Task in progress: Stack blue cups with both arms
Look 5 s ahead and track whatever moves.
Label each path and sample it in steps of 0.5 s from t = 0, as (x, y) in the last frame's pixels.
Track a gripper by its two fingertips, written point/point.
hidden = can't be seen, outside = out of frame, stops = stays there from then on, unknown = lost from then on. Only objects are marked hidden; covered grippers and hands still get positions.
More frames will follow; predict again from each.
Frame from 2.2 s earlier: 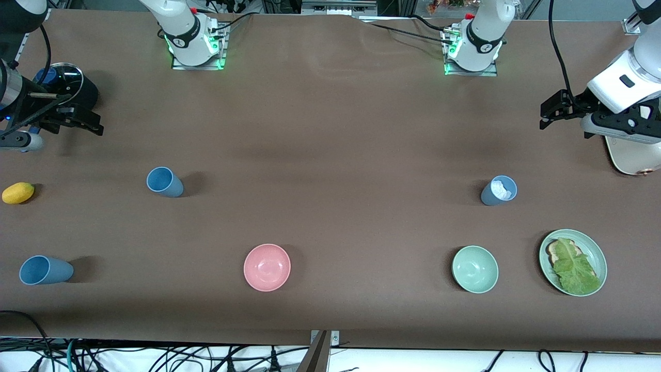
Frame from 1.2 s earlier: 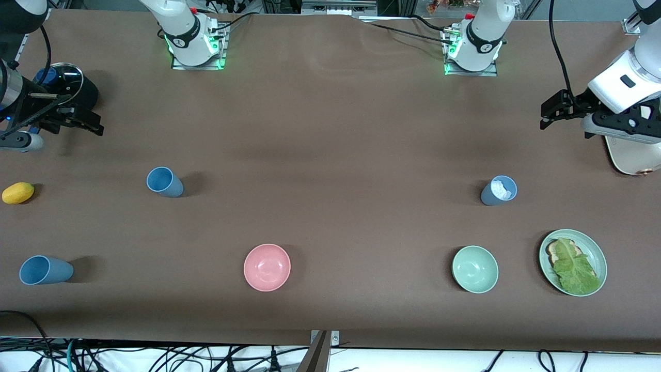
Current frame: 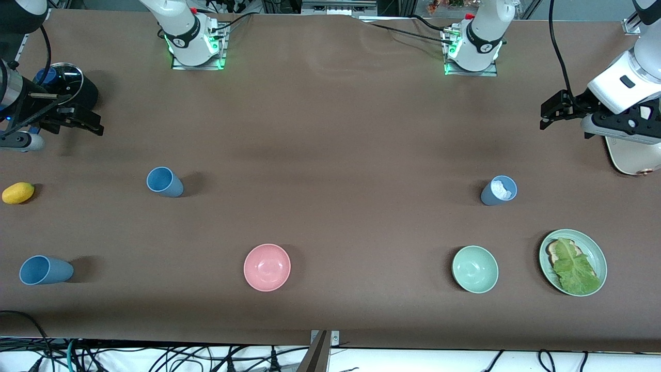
blue cup with white inside: (499, 190) (499, 190) (499, 190) (499, 190) (499, 190) (490, 190) (436, 186) (385, 183) (376, 181) (367, 179) (359, 177)
robot's left gripper: (543, 126)/(584, 134) (543, 127)/(584, 135) (531, 147)/(567, 154) (513, 187)/(543, 192) (501, 187)/(526, 191) (506, 189)/(510, 190) (463, 193)/(465, 193) (394, 180)/(396, 181) (370, 174)/(375, 175) (374, 174)/(399, 176) (447, 161)/(483, 163)
robot's right gripper: (60, 130)/(100, 132) (61, 130)/(101, 132) (61, 131)/(101, 132) (55, 134)/(93, 137) (86, 157)/(119, 160) (110, 172)/(140, 175) (121, 177)/(149, 179) (127, 177)/(155, 180) (132, 175)/(159, 178) (142, 176)/(156, 177) (152, 176)/(154, 176)

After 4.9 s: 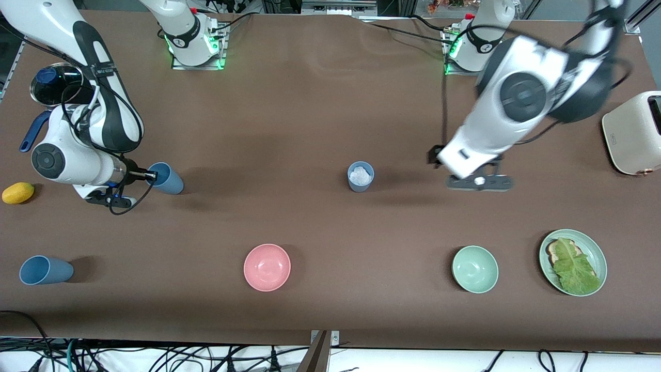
blue cup: (165, 178) (204, 177) (265, 170) (324, 166) (351, 168) (359, 169) (361, 168) (361, 167) (360, 166) (366, 172) (357, 168)
robot's left gripper: (437, 164)/(473, 165) (510, 139)/(551, 144) (523, 130)/(563, 135) (512, 125)/(552, 129) (499, 123)/(539, 124) (513, 128)/(552, 126) stops
robot's right gripper: (151, 176)/(153, 176) (184, 174)/(186, 175) (250, 163)/(252, 164) (318, 154)/(320, 156) (344, 158)/(346, 160) (352, 160)/(353, 162) (355, 157)/(356, 159) (351, 153)/(352, 155) (351, 153)/(352, 155) (351, 155)/(357, 162) (344, 150)/(359, 174)

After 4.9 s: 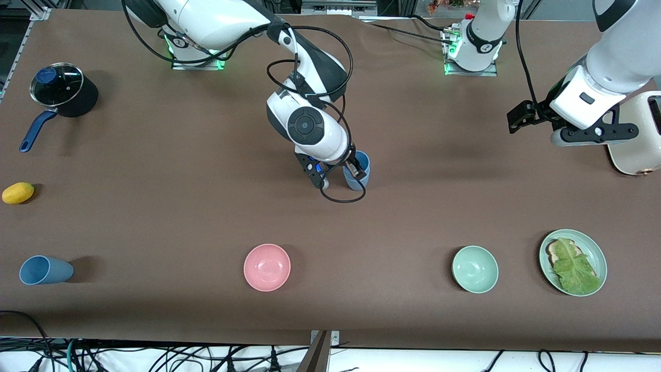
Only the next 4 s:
robot's left gripper: (512, 129)/(552, 127) (510, 130)/(549, 128) (513, 137)/(552, 135) (516, 142)/(556, 140) (517, 137)/(558, 141) (518, 132)/(559, 136) (519, 130)/(560, 134) (522, 130)/(563, 135) (527, 131)/(568, 135)
robot's right gripper: (346, 150)/(360, 171) (330, 153)/(346, 179) (263, 157)/(288, 178) (185, 175)/(218, 187) (124, 174)/(157, 183) (80, 136)/(117, 140) (66, 127)/(105, 129) (72, 127)/(111, 129) (74, 128)/(113, 129)

